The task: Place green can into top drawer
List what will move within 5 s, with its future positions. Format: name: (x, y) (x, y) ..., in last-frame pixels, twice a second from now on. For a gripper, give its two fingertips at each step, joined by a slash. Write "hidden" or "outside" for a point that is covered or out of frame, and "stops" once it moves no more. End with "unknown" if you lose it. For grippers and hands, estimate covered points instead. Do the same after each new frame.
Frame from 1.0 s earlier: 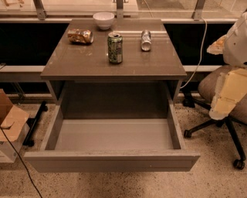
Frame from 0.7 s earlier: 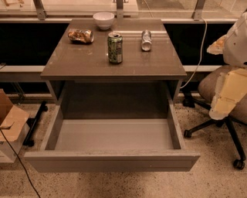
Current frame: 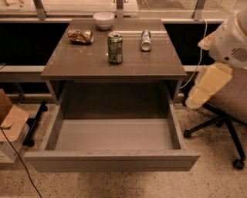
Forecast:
green can: (115, 48) (115, 48) (115, 48) (115, 48) (115, 48) (115, 48) (115, 48) (115, 48) (115, 48) (113, 48) (110, 49)
robot gripper with yellow fingers: (190, 104)/(199, 45) (160, 88)/(176, 38) (134, 75)/(148, 34) (132, 74)/(146, 34) (121, 71)/(137, 34) (110, 65)/(126, 32) (104, 58)/(119, 29) (103, 53)/(117, 28) (102, 54)/(115, 28) (100, 53)/(112, 30) (100, 48)/(106, 37)

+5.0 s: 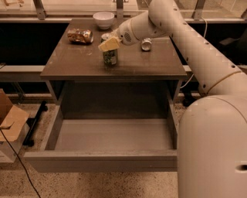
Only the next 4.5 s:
green can: (110, 49) (112, 50) (119, 51) (129, 70) (134, 96) (130, 103) (126, 111) (123, 116) (121, 119) (120, 120)
robot gripper with yellow fingers: (100, 48)/(106, 37) (102, 47)/(109, 37) (110, 48)/(116, 36) (119, 67)/(125, 55) (125, 94)/(131, 82) (122, 102)/(127, 90) (118, 110)/(123, 98) (114, 116)/(120, 104) (113, 120)/(118, 108) (112, 121)/(117, 109)

